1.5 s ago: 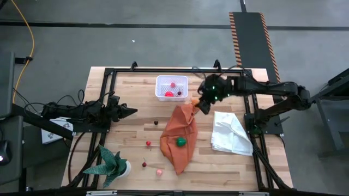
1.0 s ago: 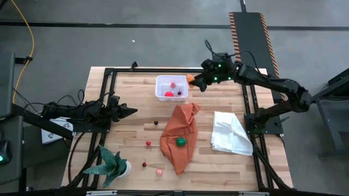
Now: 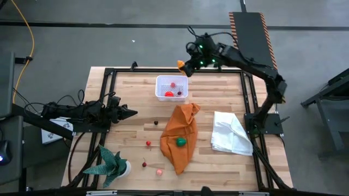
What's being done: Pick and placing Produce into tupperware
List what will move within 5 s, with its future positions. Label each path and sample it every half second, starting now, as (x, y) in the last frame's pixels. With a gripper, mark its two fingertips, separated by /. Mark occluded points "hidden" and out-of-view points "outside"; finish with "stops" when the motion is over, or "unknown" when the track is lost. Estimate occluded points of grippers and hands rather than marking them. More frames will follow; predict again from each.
orange toy carrot: (182, 67) (180, 73) (178, 80) (178, 87) (179, 88) (179, 89) (177, 92) stops
robot's right gripper: (180, 70)/(184, 66) (175, 72)/(179, 68) (175, 80)/(178, 76) (174, 88)/(178, 84) (175, 89)/(179, 85) (175, 89)/(179, 85) (174, 90)/(179, 84) (171, 89)/(176, 84) (176, 89)/(181, 83) (178, 93)/(181, 86) (181, 96)/(184, 89)

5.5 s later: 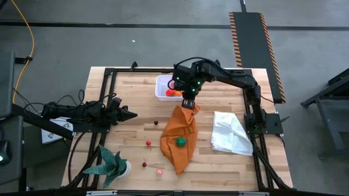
robot's left gripper: (137, 116)/(137, 116) (137, 116)/(137, 116) (137, 116)/(137, 116) (139, 117)/(139, 117) (140, 118)/(140, 118) (140, 118)/(140, 118) (140, 118)/(140, 118) (140, 121)/(140, 121) stops
robot's right gripper: (185, 99)/(186, 98) (189, 100)/(189, 100) (196, 108)/(196, 108) (204, 122)/(204, 122) (205, 134)/(205, 134) (204, 133)/(204, 133) (202, 134)/(202, 134) (188, 137)/(188, 137) (184, 138)/(184, 138) (178, 141)/(179, 139) (176, 139)/(179, 135)

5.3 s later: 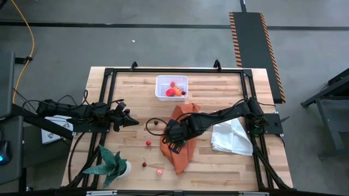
robot's right gripper: (175, 139)/(178, 134) (175, 139)/(177, 131) (176, 142)/(177, 133) (177, 146)/(178, 137) (179, 147)/(180, 138) (178, 147)/(179, 137) (179, 147)/(180, 138) (179, 148)/(180, 139) (180, 146)/(180, 139) stops

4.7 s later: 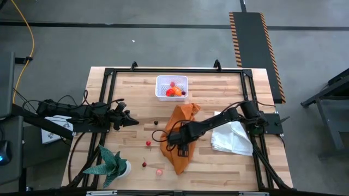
green toy pepper: hidden hidden hidden hidden (177, 116) (174, 99) (174, 81) (174, 73) (175, 74) hidden hidden
robot's left gripper: (139, 123)/(139, 123) (139, 123)/(139, 123) (139, 123)/(139, 123) (139, 123)/(139, 123) (139, 123)/(139, 123) (139, 123)/(139, 123) (140, 120)/(140, 120) (139, 112)/(139, 112) (131, 106)/(131, 106) (136, 113)/(136, 113) (137, 114)/(137, 114)
robot's right gripper: (180, 145)/(181, 139) (180, 142)/(181, 135) (181, 137)/(182, 130) (177, 127)/(179, 120) (176, 122)/(179, 115) (171, 106)/(174, 100) (170, 83)/(175, 78) (171, 76)/(176, 72) (171, 76)/(176, 72) (173, 80)/(178, 77) (174, 83)/(178, 80)

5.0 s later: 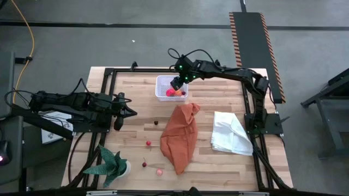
robot's left gripper: (137, 114)/(137, 114) (137, 114)/(137, 114) (137, 114)/(137, 114) (137, 114)/(137, 114) (137, 114)/(137, 114) (137, 114)/(137, 114) (137, 114)/(137, 114) (137, 114)/(137, 114) (136, 120)/(136, 121) (146, 125)/(146, 126) (153, 121)/(154, 124)
robot's right gripper: (174, 83)/(178, 80) (173, 87)/(177, 83) (173, 87)/(177, 83) (173, 87)/(177, 83) (174, 88)/(178, 84) (173, 89)/(178, 84) (173, 80)/(178, 75) (185, 83)/(186, 82) (195, 85)/(195, 85) (202, 96)/(202, 96) (212, 100)/(212, 100)

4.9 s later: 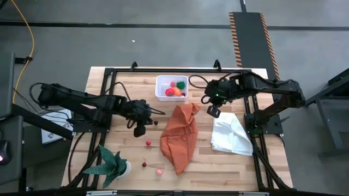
robot's left gripper: (153, 122)/(153, 124) (151, 116)/(154, 120) (152, 118)/(155, 120) (151, 120)/(156, 121) (152, 119)/(156, 120) (156, 123)/(160, 124) (155, 123)/(160, 124) (155, 122)/(159, 123) (152, 122)/(156, 123) stops
robot's right gripper: (209, 100)/(209, 100) (225, 96)/(225, 96) (237, 88)/(237, 88) (241, 84)/(241, 84) (254, 84)/(254, 84) stops

